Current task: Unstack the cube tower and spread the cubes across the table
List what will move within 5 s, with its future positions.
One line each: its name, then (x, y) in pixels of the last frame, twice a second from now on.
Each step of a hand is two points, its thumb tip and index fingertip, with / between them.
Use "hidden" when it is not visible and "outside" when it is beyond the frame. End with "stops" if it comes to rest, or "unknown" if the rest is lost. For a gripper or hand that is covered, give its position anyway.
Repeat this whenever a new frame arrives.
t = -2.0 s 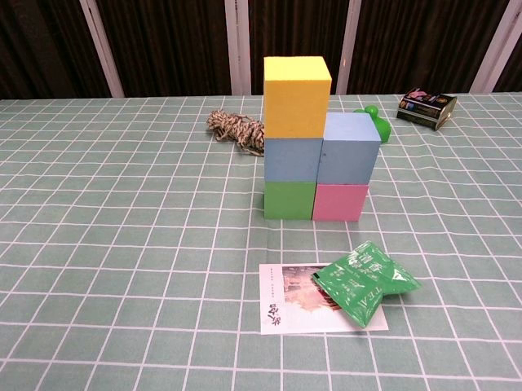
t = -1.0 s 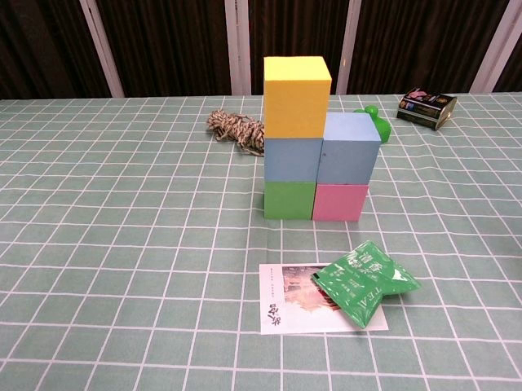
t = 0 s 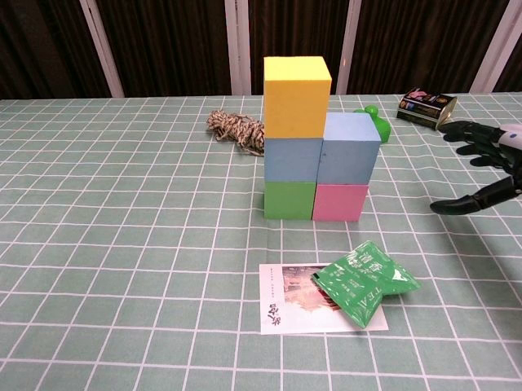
blue cube: (348, 149) (348, 149) (348, 149) (360, 142) (391, 125) (497, 141) (506, 172) stops
robot hand: (431, 207)/(439, 128) (374, 181)/(387, 108) (352, 167)/(369, 99) (357, 158)/(378, 94) (386, 139)/(409, 79) (493, 153)/(516, 98) (501, 187)/(520, 122) (485, 201)/(494, 124) (430, 225)/(430, 138) (366, 219)/(376, 136) (342, 212)/(358, 134)

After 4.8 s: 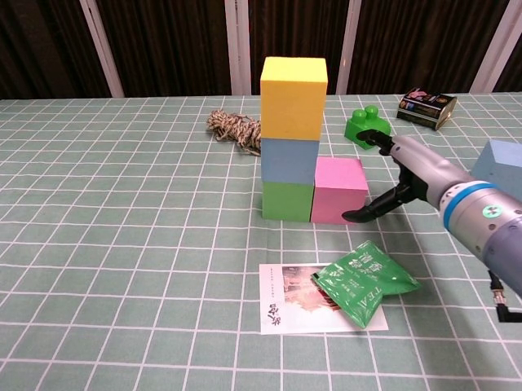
pink cube: (338, 190) (343, 187) (368, 177) (435, 163) (501, 172) (520, 203) (510, 226) (507, 230) stops
robot hand: (343, 215)/(356, 135) (342, 208)/(361, 133) (365, 196)/(393, 125) (432, 184)/(462, 111) (506, 195)/(515, 117) outside outside (458, 112)/(462, 37) (355, 107)/(372, 41) (285, 112)/(308, 46) (271, 112)/(299, 43)

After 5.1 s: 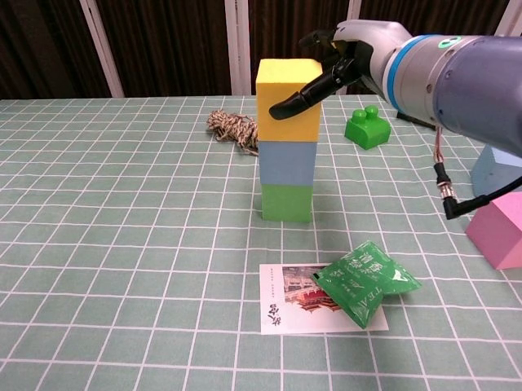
yellow cube: (289, 99) (323, 78) (375, 79) (400, 130) (399, 159) (398, 164) stops
blue cube: (288, 148) (290, 147) (290, 147) (290, 147) (290, 147) (290, 147) (290, 147) (290, 147) (290, 147) (290, 147) (299, 140)
robot hand: (270, 112)/(299, 42) (306, 91)/(331, 32) (355, 89)/(379, 34) (371, 121)/(386, 59) (355, 125)/(365, 54) (392, 158)/(371, 71) (353, 162)/(336, 69) (291, 177)/(281, 84) (263, 166)/(263, 78) (266, 165)/(266, 85) (276, 156)/(275, 88)

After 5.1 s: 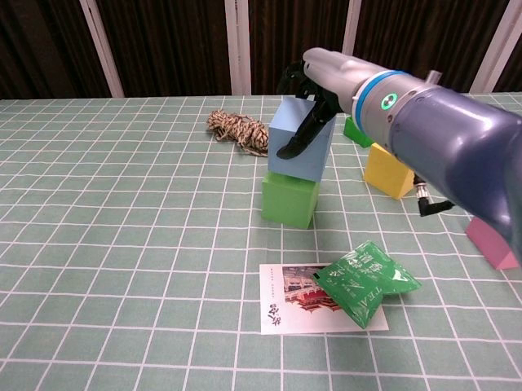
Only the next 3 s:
blue cube: (302, 138) (405, 85) (475, 152) (514, 187) hidden hidden hidden
robot hand: (278, 154)/(277, 88) (377, 98)/(377, 26) (452, 169)/(432, 91) (510, 206)/(504, 120) outside outside outside

